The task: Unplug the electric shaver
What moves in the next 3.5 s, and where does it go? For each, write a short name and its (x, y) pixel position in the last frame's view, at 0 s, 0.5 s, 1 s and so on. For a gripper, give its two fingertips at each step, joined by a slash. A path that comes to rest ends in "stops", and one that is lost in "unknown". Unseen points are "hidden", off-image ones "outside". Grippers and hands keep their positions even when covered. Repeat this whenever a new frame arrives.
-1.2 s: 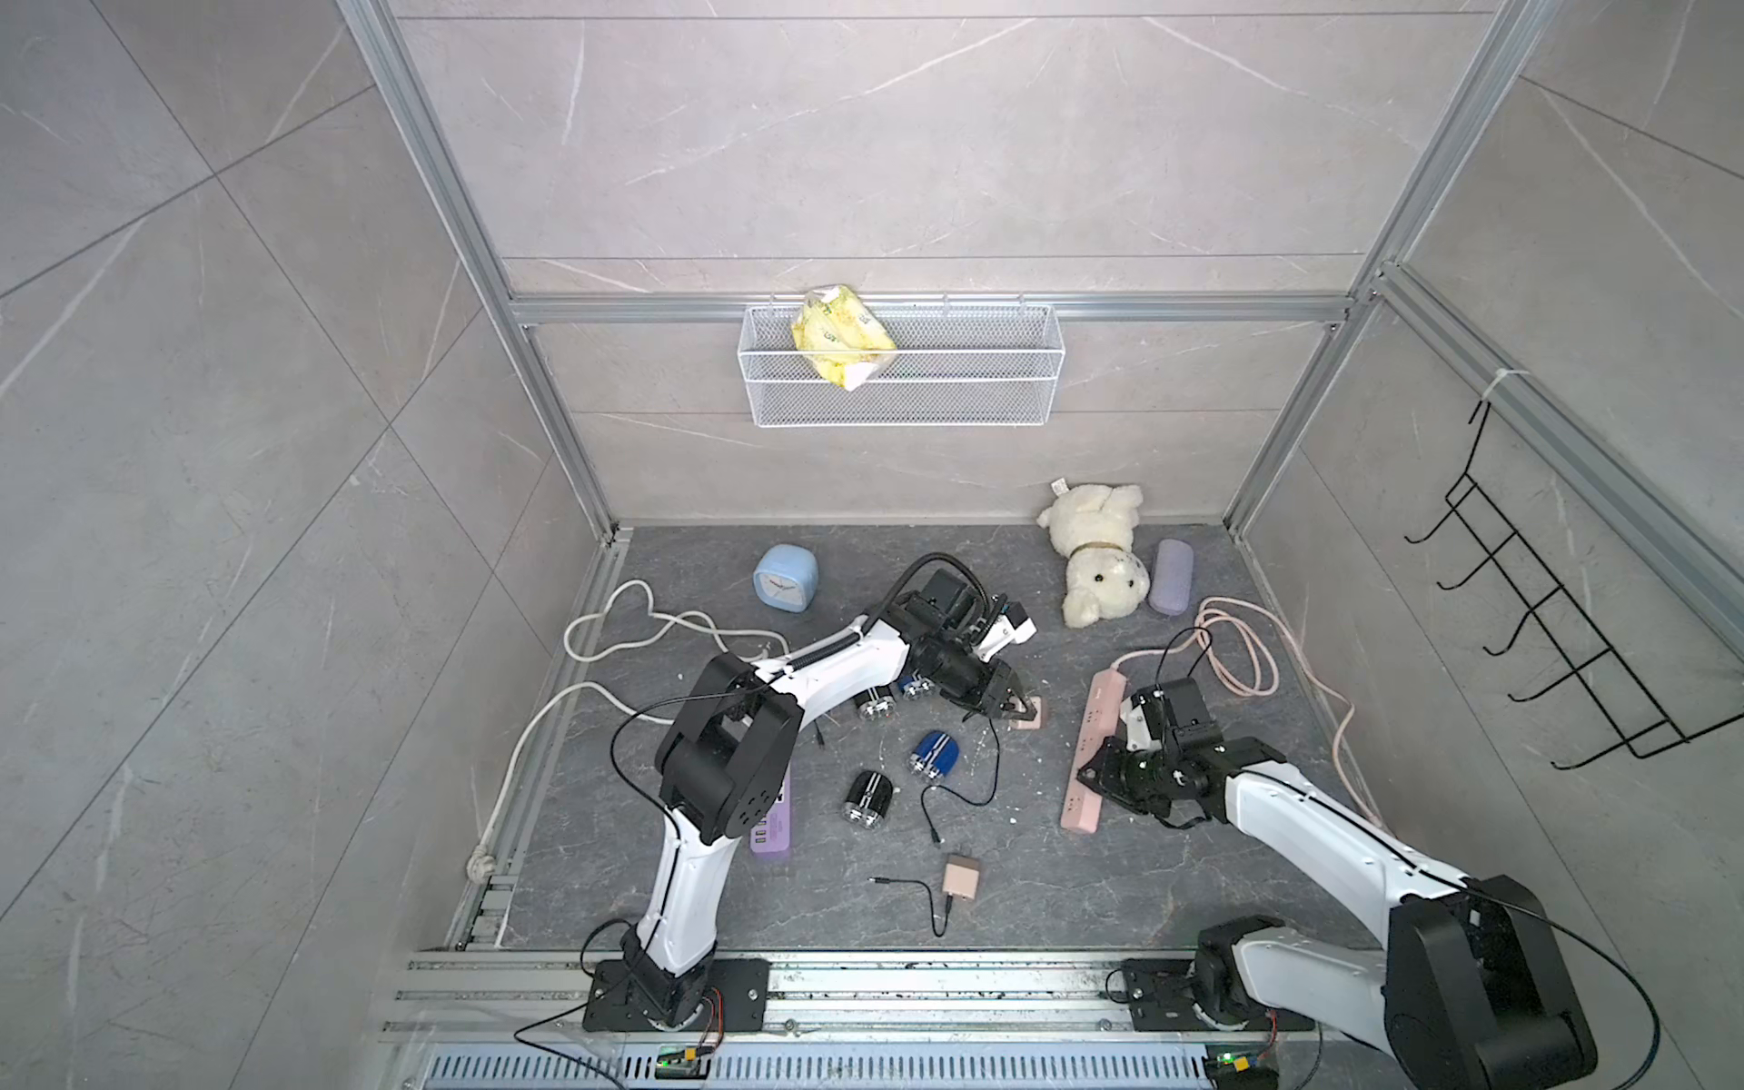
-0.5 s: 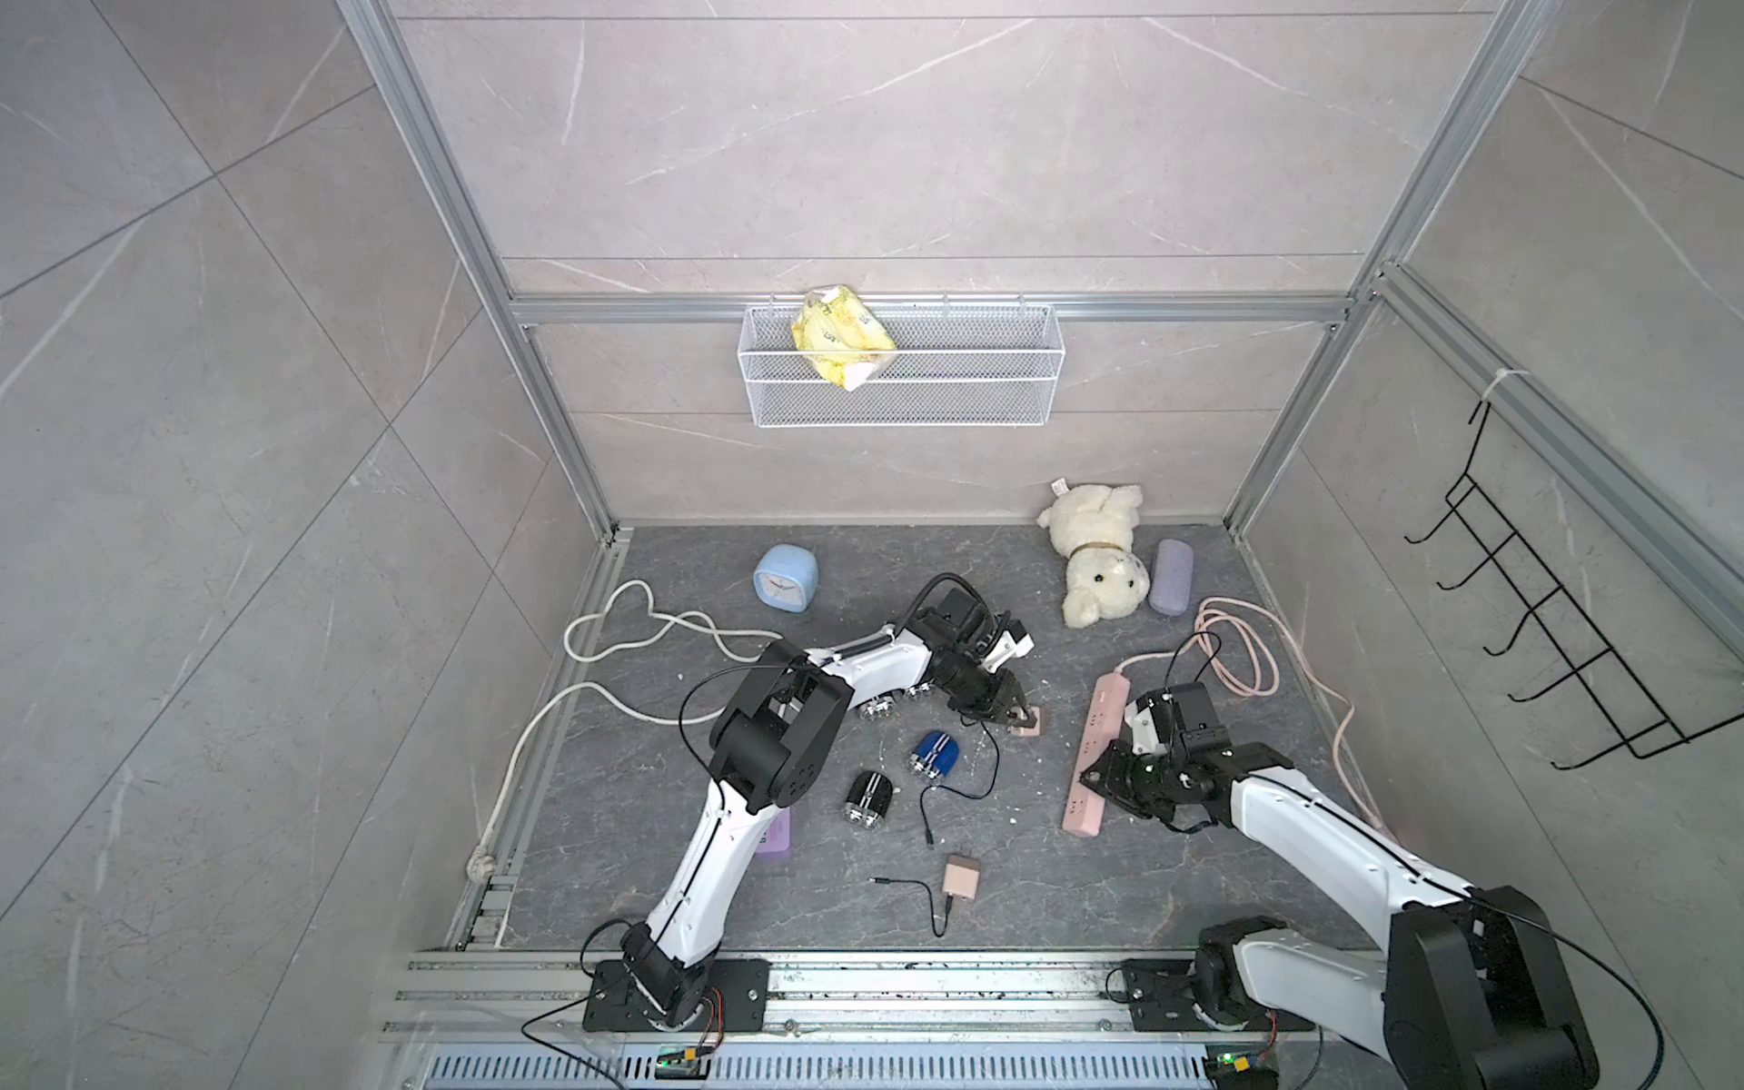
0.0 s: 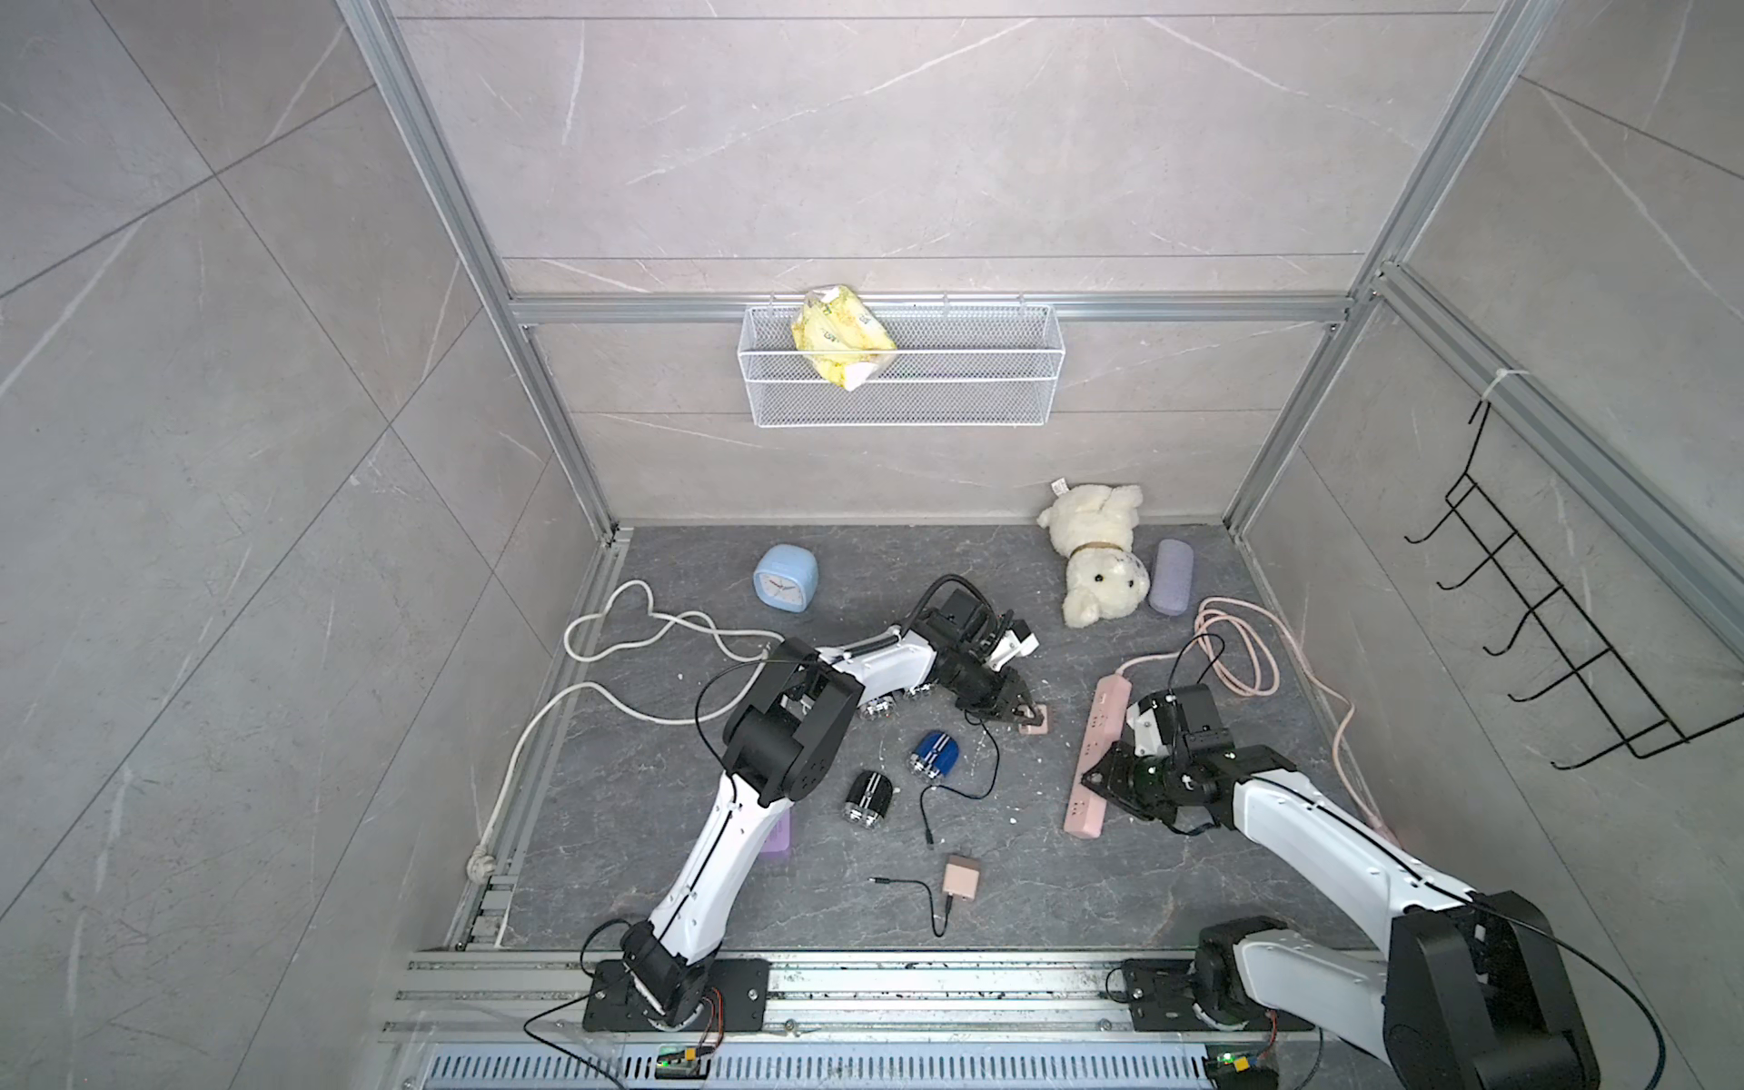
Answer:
robot's left gripper: (1031, 721)/(1042, 722) (1019, 721)/(1041, 724) (1024, 677)/(1052, 682) (969, 634)/(1022, 654) (707, 668)/(777, 666) (647, 689)/(715, 678) stops
robot's right gripper: (1085, 782)/(1100, 790) (1084, 783)/(1099, 791) (1079, 781)/(1108, 797) (1099, 710)/(1135, 722) (1116, 657)/(1169, 661) (1123, 660)/(1176, 664) (1097, 671)/(1162, 671) (1100, 664)/(1166, 665)

